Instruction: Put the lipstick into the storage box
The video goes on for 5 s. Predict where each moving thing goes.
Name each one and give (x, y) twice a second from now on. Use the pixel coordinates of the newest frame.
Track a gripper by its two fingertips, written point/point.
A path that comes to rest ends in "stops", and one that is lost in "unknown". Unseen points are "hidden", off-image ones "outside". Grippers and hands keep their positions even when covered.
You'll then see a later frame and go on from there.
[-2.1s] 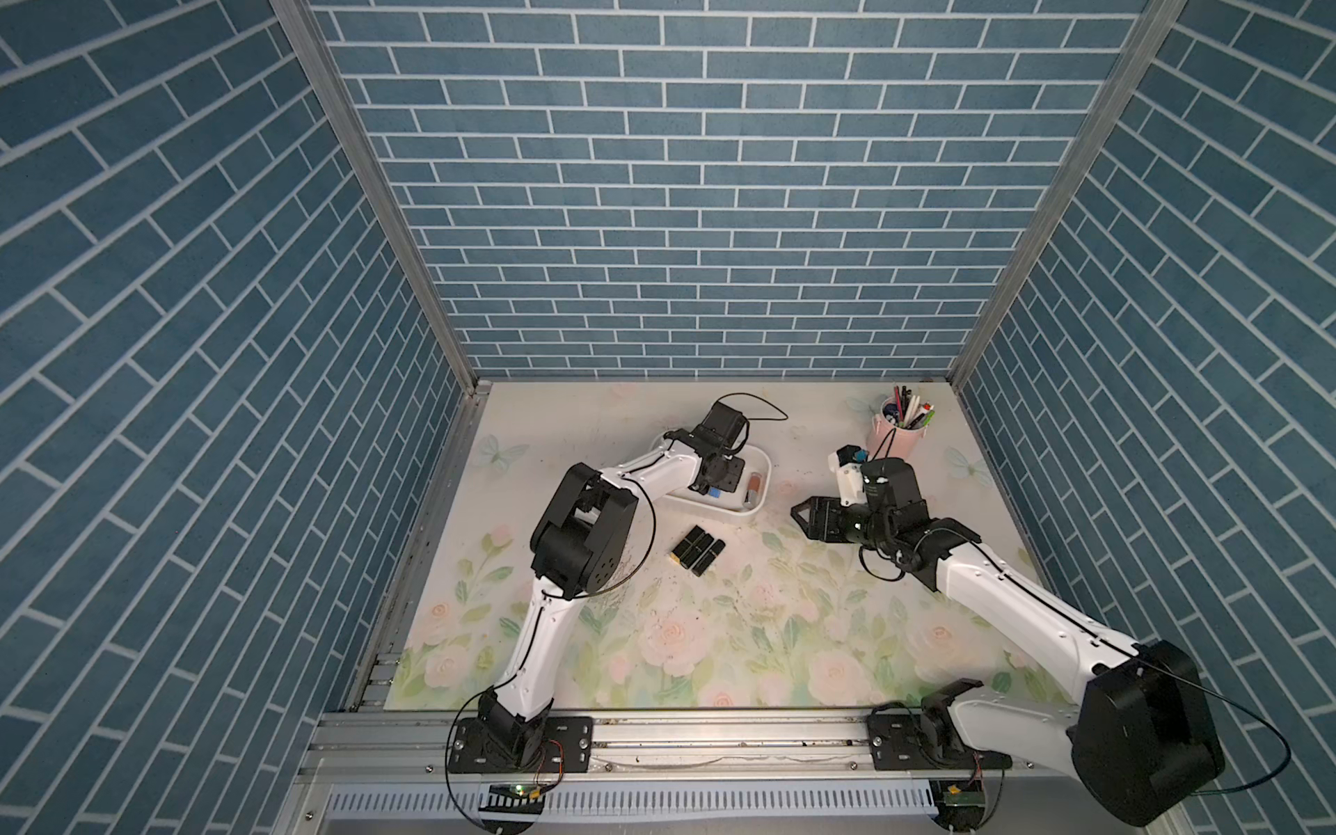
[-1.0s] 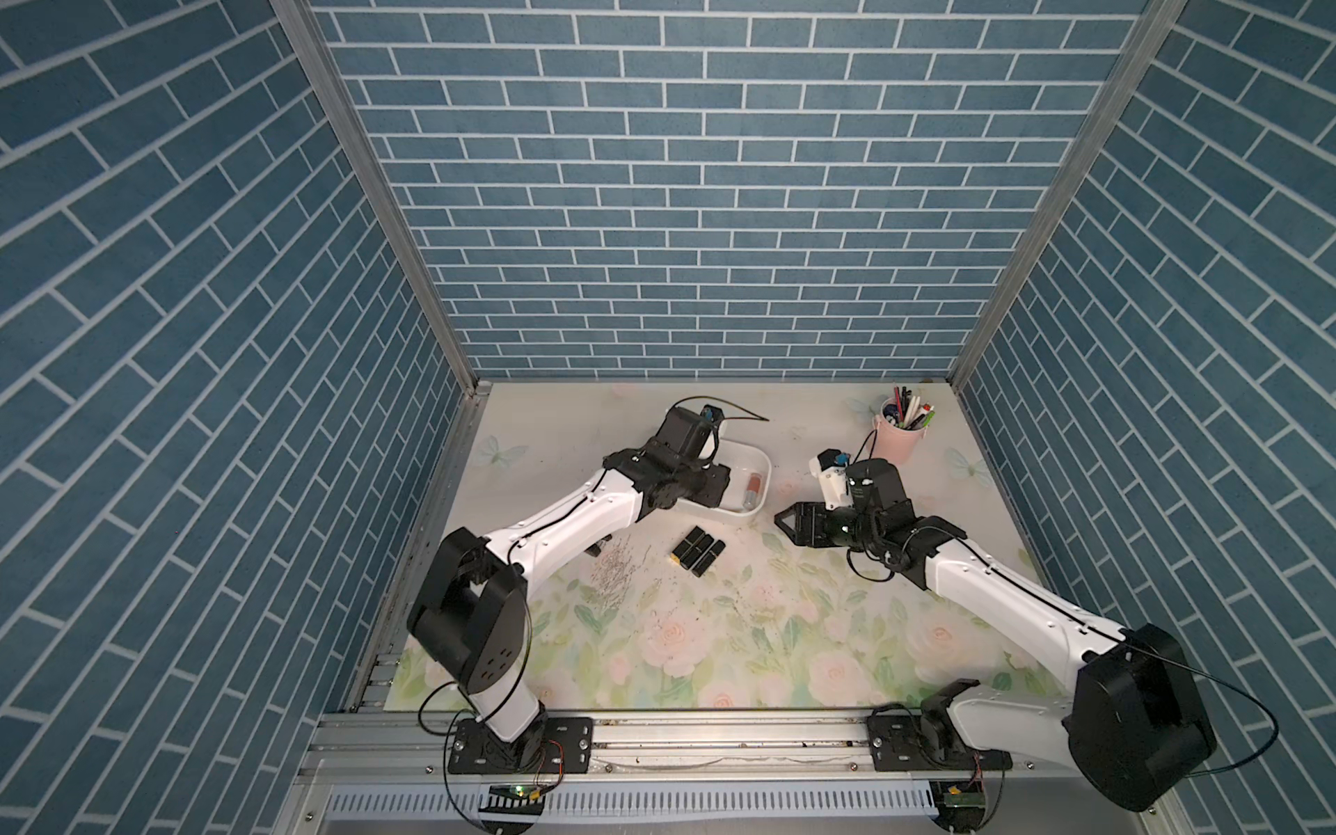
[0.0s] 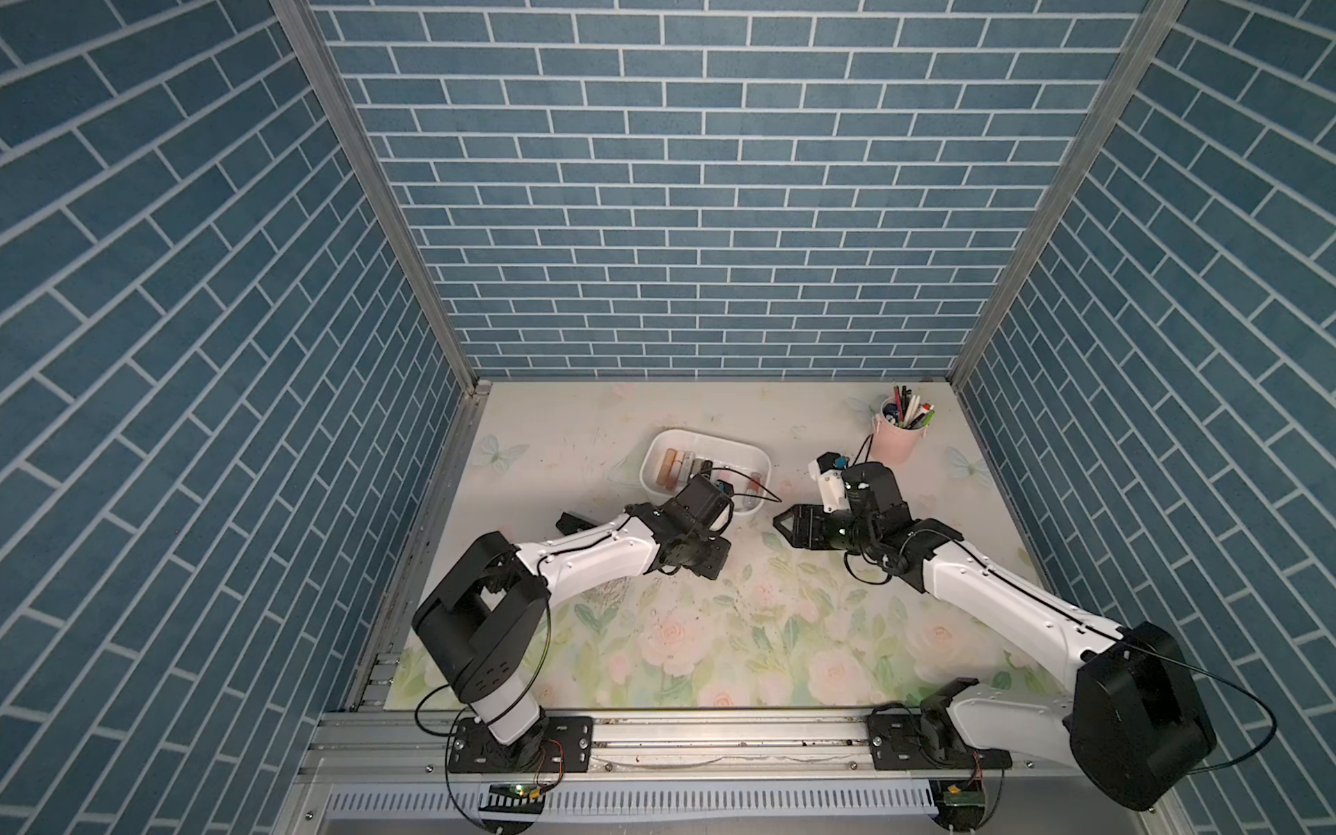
black lipstick: hidden hidden hidden hidden hidden hidden (731, 501) (740, 470) (749, 461) stops
robot's left gripper: (707, 551)/(723, 559) (703, 556)/(718, 565) (699, 559)/(714, 567) (696, 565)/(711, 574) (703, 566)/(714, 573) (711, 571)/(720, 577) (723, 515)/(732, 519) (734, 486)/(741, 488) (745, 480)/(750, 483) (746, 480)/(750, 483) (732, 475)/(751, 486)
robot's right gripper: (774, 522)/(801, 523) (774, 523)/(801, 524) (774, 525)/(801, 525) (774, 525)/(801, 525) (775, 525)/(802, 525) (780, 524)/(807, 524) (791, 492)/(815, 492) (770, 475)/(777, 468) (761, 465)/(759, 453) (746, 461)/(745, 457) (744, 458)/(744, 455)

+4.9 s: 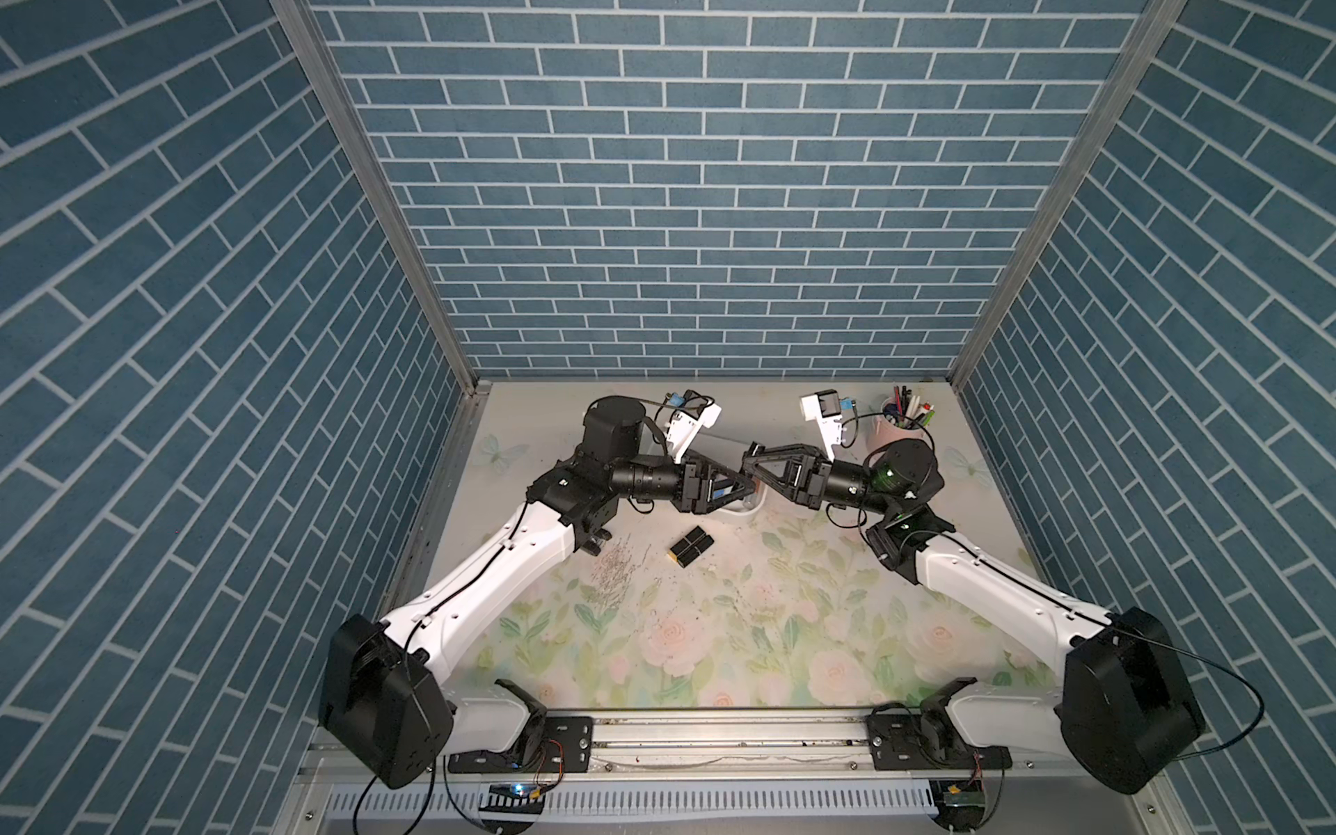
robot's left gripper: (738, 477)/(753, 487) (644, 436)/(693, 451) (621, 484)/(671, 497) (626, 496)/(675, 510) (630, 501)/(679, 516) (636, 504)/(684, 521) (637, 505)/(685, 523) (641, 510)/(688, 529) (676, 550)/(703, 565) (686, 555)/(712, 569) (687, 550)/(713, 565)
robot's right gripper: (744, 461)/(744, 458) (743, 426)/(748, 428) (731, 445)/(738, 449) (723, 456)/(731, 459) (729, 466)/(737, 469) (727, 467)/(737, 470) (723, 465)/(741, 471) (722, 439)/(744, 446) (748, 456)/(769, 461) (776, 478)/(797, 484) (780, 479)/(801, 485)

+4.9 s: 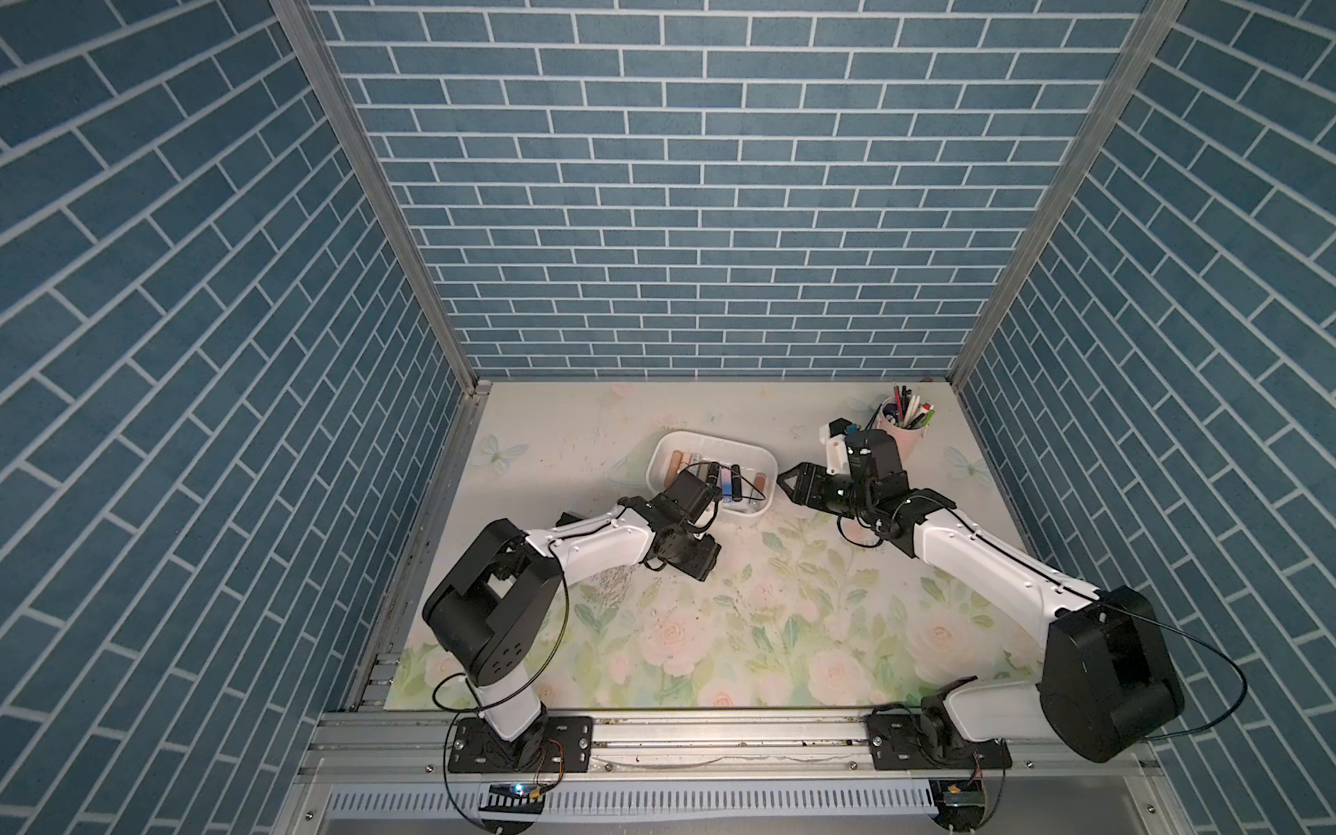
black lipstick: hidden hidden hidden hidden (726, 503) (731, 460) (734, 448) (735, 447) (733, 446) (742, 433) (745, 453)
robot's left gripper: (688, 552)/(713, 566) (683, 552)/(709, 567) (683, 556)/(704, 569) (690, 559)/(699, 564) (715, 545)/(724, 550) (721, 475)/(728, 477) (730, 468)/(736, 470) (730, 471)/(735, 474) (727, 472)/(736, 477) (691, 461)/(726, 475) (624, 464)/(677, 478)
robot's right gripper: (779, 478)/(801, 485) (779, 480)/(801, 487) (781, 484)/(802, 490) (784, 484)/(805, 490) (783, 479)/(801, 484) (770, 448)/(772, 444) (744, 449)/(741, 439) (733, 450)/(731, 443) (731, 448)/(729, 445) (735, 432)/(736, 431) (741, 442)/(747, 445)

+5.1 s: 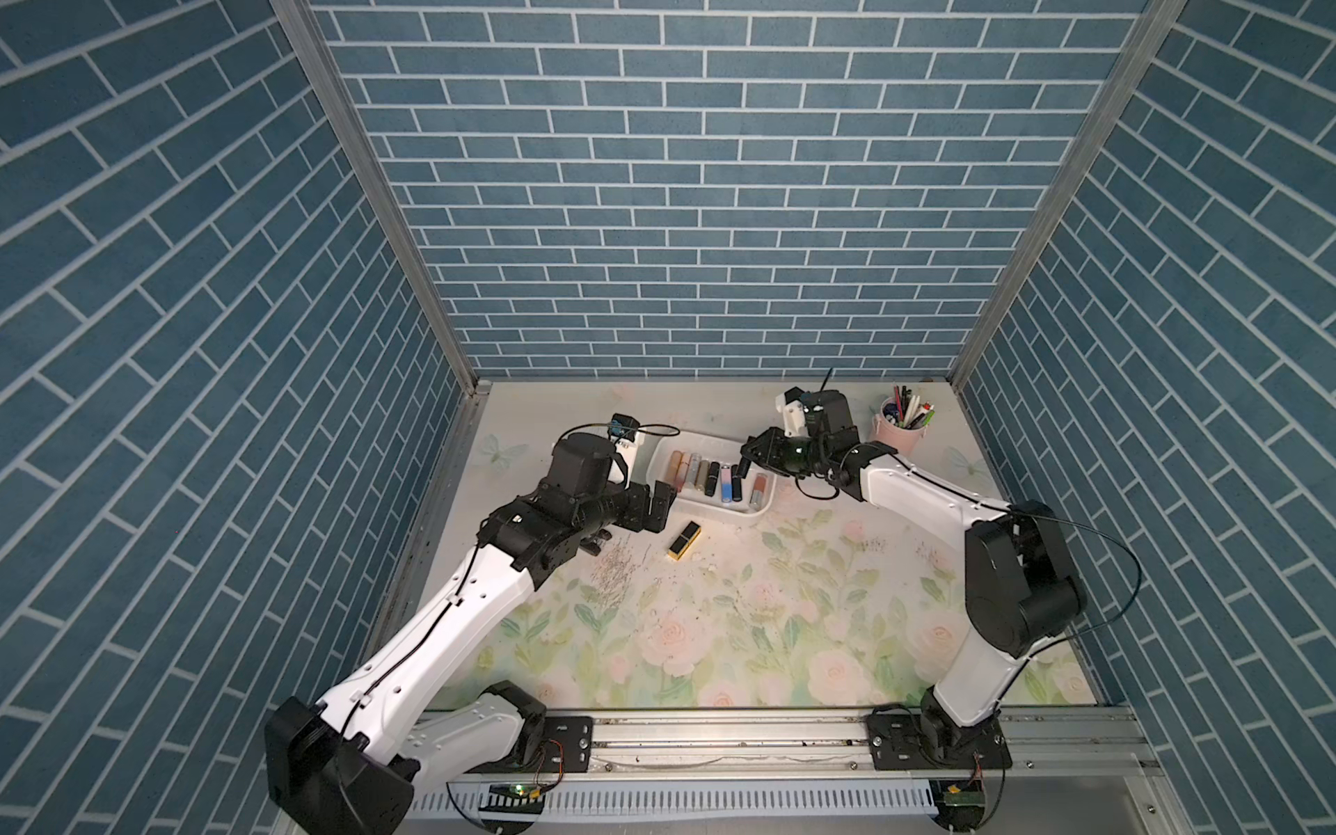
robot's left gripper: (624, 477)/(676, 492) (643, 509)/(691, 530) (645, 519)/(693, 541) (645, 524)/(691, 547) (644, 528)/(690, 550) (644, 529)/(690, 551) (650, 535)/(689, 554) (657, 540)/(688, 557) (664, 541)/(690, 556) (674, 542)/(689, 551) (680, 547)/(690, 553)
robot's right gripper: (742, 450)/(749, 453) (744, 459)/(753, 461) (741, 469)/(750, 470) (739, 471)/(748, 472) (731, 470)/(749, 472) (728, 461)/(750, 464) (738, 447)/(760, 450) (759, 476)/(781, 477) stops

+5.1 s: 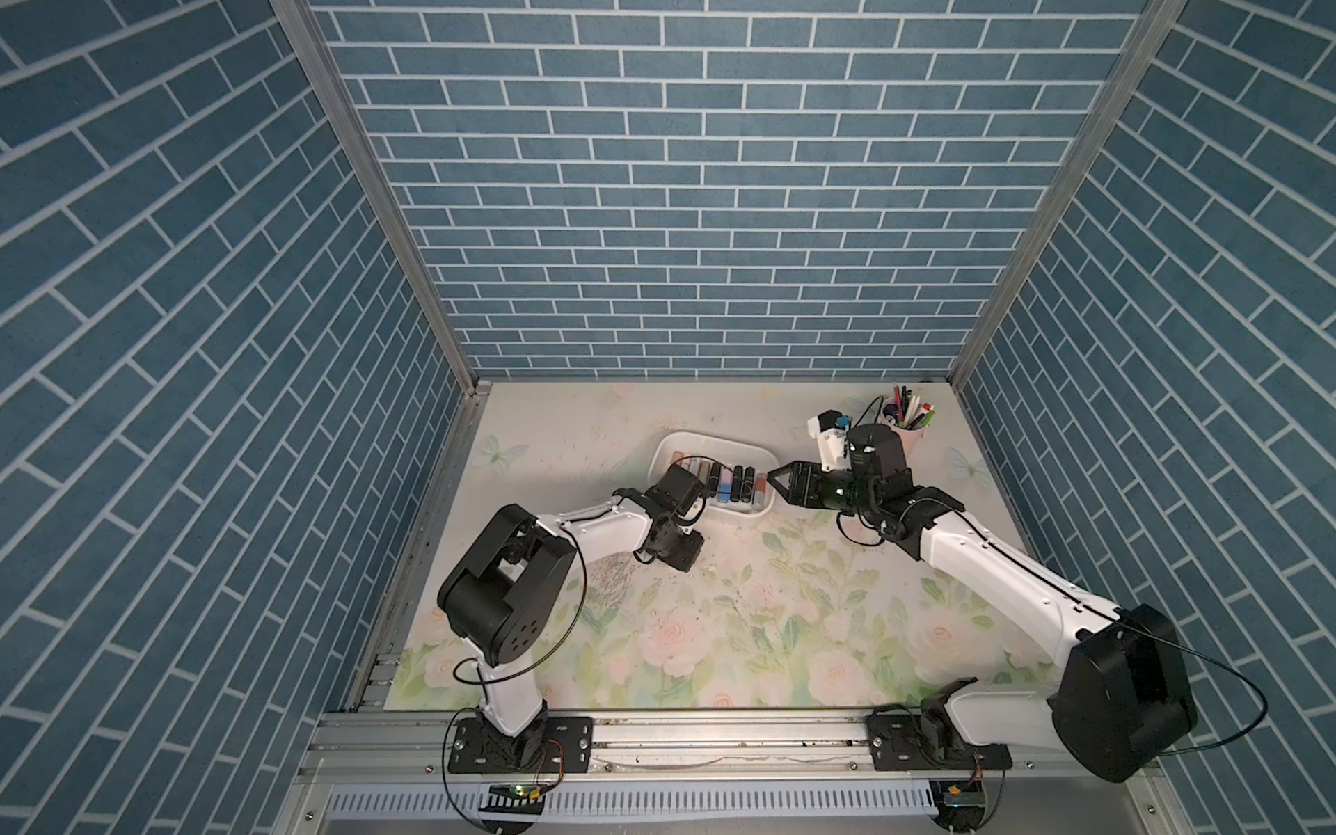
black and gold lipstick: hidden (701, 538) (718, 500) (722, 481) (722, 478) (722, 478) (732, 476) (743, 475) (745, 482) stops
robot's left gripper: (680, 552)/(691, 558) (692, 543)/(703, 547) (712, 508)/(720, 510) (723, 488)/(728, 492) (723, 485)/(728, 489) (721, 484)/(729, 490) (668, 438)/(705, 454) (616, 469)/(666, 478) (617, 482)/(666, 490) stops
robot's right gripper: (769, 476)/(791, 478) (760, 475)/(778, 477) (745, 459)/(753, 456) (735, 467)/(733, 458) (727, 471)/(723, 464) (722, 472)/(719, 468) (721, 456)/(723, 456) (738, 457)/(747, 460) (739, 469)/(749, 471) stops

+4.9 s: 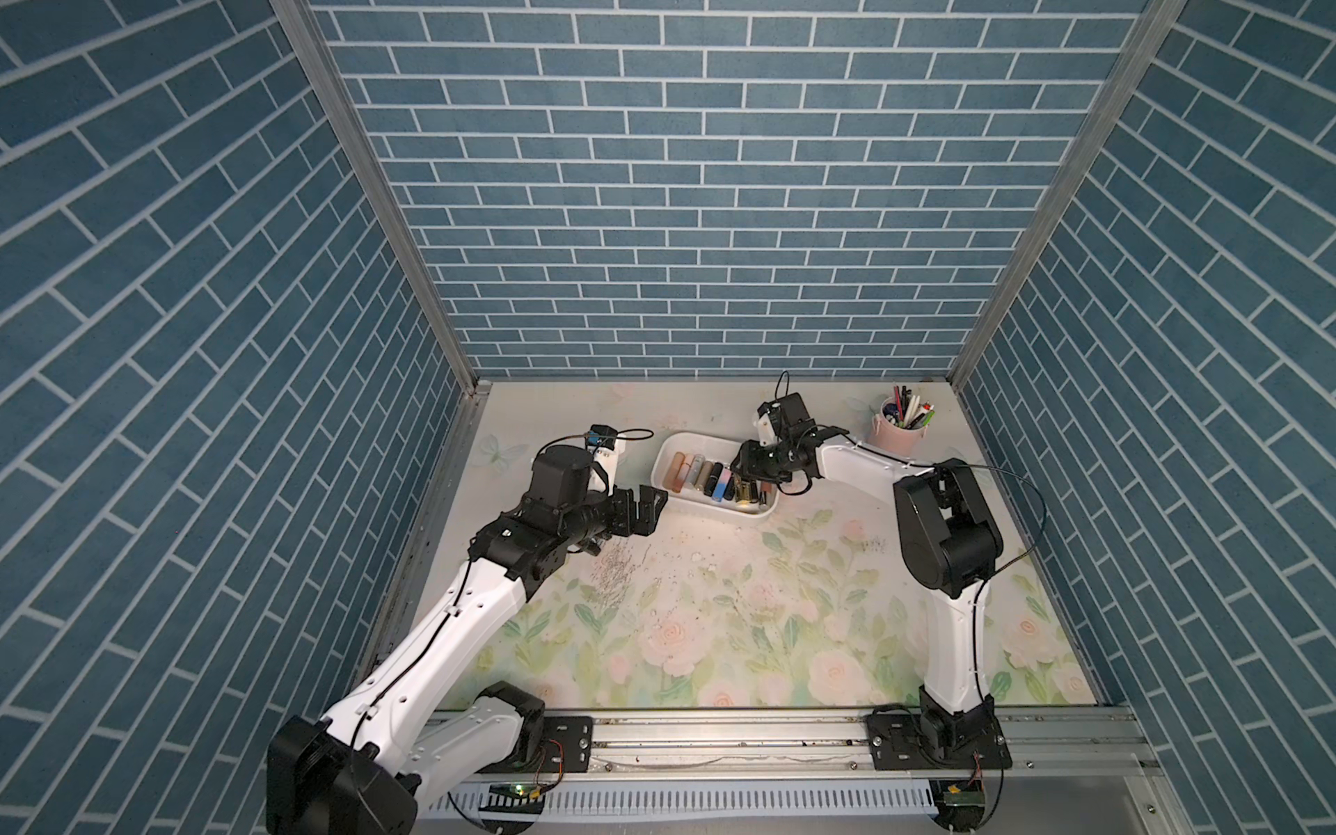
robot's left gripper: (617, 489)/(666, 497) (619, 489)/(668, 497) (619, 493)/(667, 500) (619, 493)/(667, 500) (616, 492)/(665, 499) (610, 473)/(660, 474) (582, 454)/(636, 449) (520, 468)/(576, 455) (493, 492)/(546, 476) (506, 504)/(559, 494) (505, 496)/(558, 486)
robot's right gripper: (732, 467)/(749, 470) (732, 453)/(752, 455) (723, 470)/(742, 473) (725, 468)/(745, 470) (717, 466)/(737, 466) (720, 439)/(740, 431) (770, 467)/(795, 448) (872, 471)/(906, 467) (881, 489)/(915, 488) (883, 495)/(921, 494) (878, 488)/(926, 487)

